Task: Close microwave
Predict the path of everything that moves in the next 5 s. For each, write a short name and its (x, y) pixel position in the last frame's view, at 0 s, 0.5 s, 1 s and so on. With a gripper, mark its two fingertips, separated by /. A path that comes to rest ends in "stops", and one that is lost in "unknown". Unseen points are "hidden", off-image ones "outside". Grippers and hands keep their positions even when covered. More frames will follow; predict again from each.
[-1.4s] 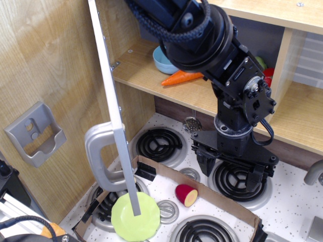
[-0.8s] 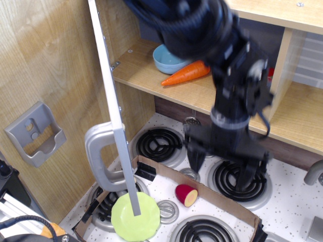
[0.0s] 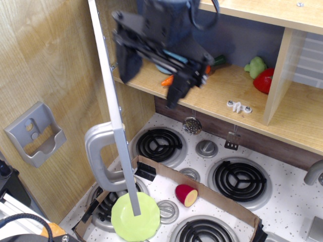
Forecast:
gray microwave door: (111, 98) (111, 98) (111, 98) (126, 95) (141, 91) (156, 83) (172, 72) (185, 63) (190, 58) stops
black robot gripper: (125, 82)/(171, 107) (78, 54)/(115, 88) (42, 60)/(70, 96) (71, 69)/(98, 101) (100, 78)/(127, 106) (129, 78)/(156, 105) (158, 72)/(185, 98) (183, 66)/(209, 92) (189, 60)/(215, 86) (191, 61)/(217, 87) (187, 66)/(215, 92)

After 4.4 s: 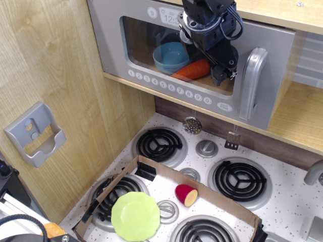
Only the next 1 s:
black robot gripper: (191, 60)/(217, 86) (187, 65)/(216, 91) (184, 70)/(214, 95)

